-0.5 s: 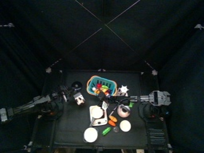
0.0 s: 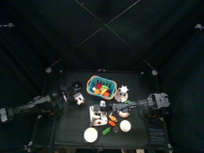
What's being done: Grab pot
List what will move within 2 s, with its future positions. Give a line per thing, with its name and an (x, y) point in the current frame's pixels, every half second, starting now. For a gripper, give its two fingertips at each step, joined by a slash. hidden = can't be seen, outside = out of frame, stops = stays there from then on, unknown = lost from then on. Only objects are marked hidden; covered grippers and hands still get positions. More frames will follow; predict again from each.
white toy pot: (91, 135) (91, 135) (91, 135) (91, 135) (87, 137)
robot's right gripper: (94, 116)/(94, 111) (89, 128)/(88, 122) (88, 133)/(87, 127) (87, 133)/(87, 127) (87, 132)/(86, 129)

